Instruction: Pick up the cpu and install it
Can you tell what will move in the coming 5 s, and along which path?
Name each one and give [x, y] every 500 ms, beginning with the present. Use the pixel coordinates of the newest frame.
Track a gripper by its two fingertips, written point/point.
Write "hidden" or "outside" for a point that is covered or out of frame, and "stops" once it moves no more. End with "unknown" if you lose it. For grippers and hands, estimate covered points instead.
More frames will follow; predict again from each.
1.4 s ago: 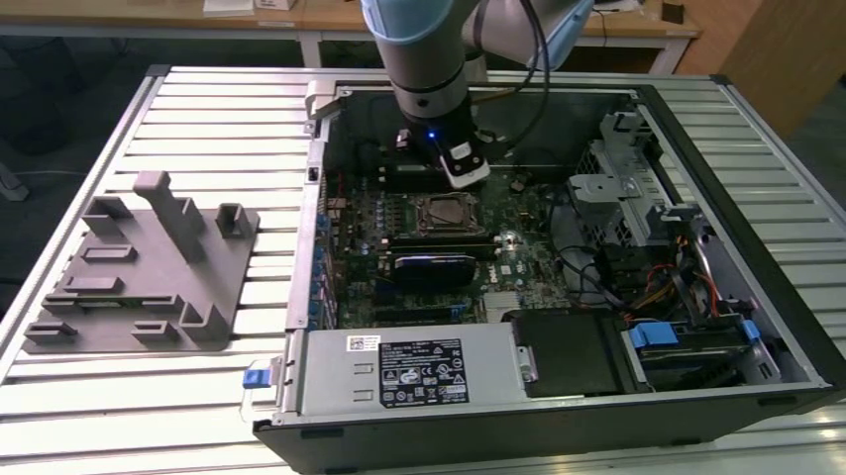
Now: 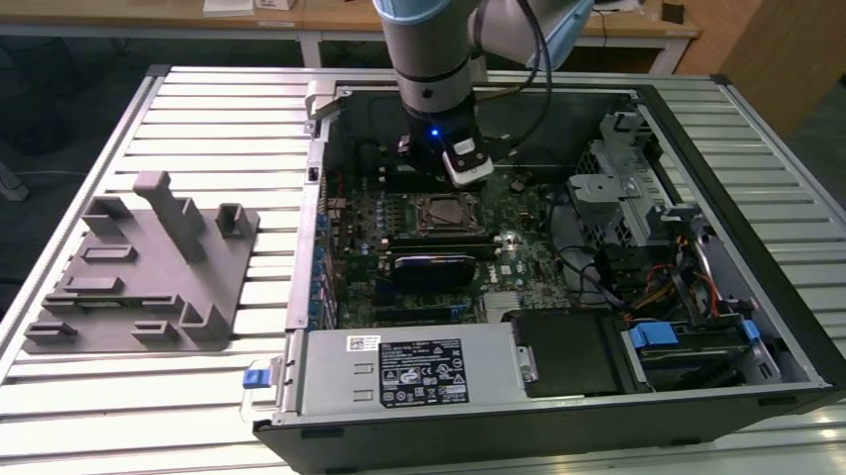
gripper: [453, 188]/[453, 188] [453, 197]/[453, 197] [451, 201]/[451, 201] [449, 204]/[449, 204] [450, 206]/[450, 206] [450, 208]/[450, 208] [450, 209]/[450, 208] [450, 209]/[450, 209] [451, 207]/[450, 207] [451, 204]/[451, 204] [452, 199]/[452, 198]

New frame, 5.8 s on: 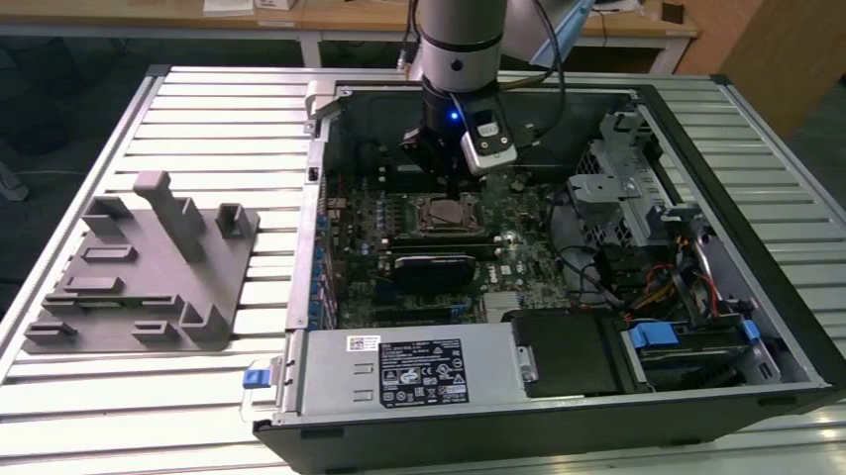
gripper: [453, 195]/[452, 195] [453, 195]/[452, 195] [453, 197]/[452, 197] [453, 201]/[453, 200] [454, 206]/[453, 206] [455, 210]/[454, 210] [455, 213]/[454, 213] [454, 215]/[454, 215] [452, 217]/[452, 217] stops

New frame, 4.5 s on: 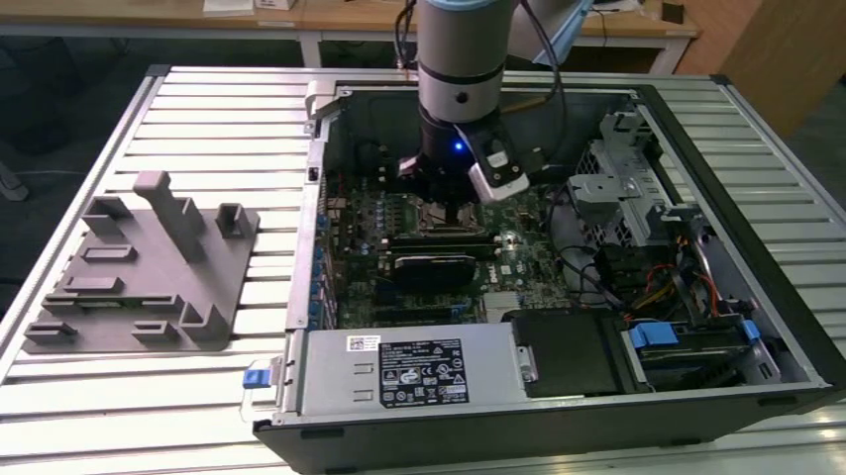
gripper: [450, 218]/[450, 218] [449, 219]/[448, 219] [441, 221]/[440, 221] [437, 225]/[437, 225] [434, 230]/[433, 230] [426, 232]/[426, 233] [424, 234]/[424, 234] stops

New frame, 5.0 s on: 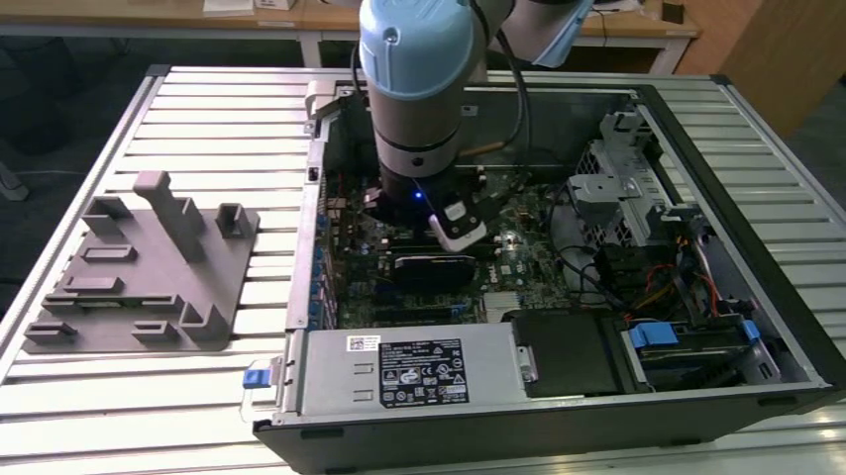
gripper: [418, 234]/[418, 234] [415, 234]/[415, 234] [415, 232]/[415, 232] [415, 231]/[414, 231] [414, 231]/[414, 231] [413, 231]/[412, 231] [413, 230]/[412, 230] [413, 222]/[413, 222] [413, 214]/[413, 214] stops

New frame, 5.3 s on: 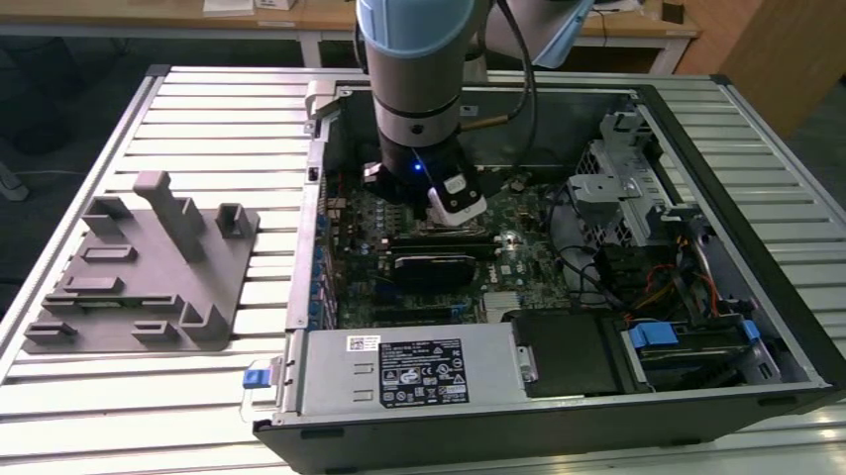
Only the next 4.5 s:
gripper: [420, 213]/[420, 213] [424, 215]/[424, 215] [426, 215]/[426, 215] [428, 215]/[427, 215] [429, 213]/[429, 213] [433, 211]/[432, 211] [437, 208]/[437, 208] [444, 206]/[443, 206] [451, 206]/[450, 206] [451, 206]/[451, 206]

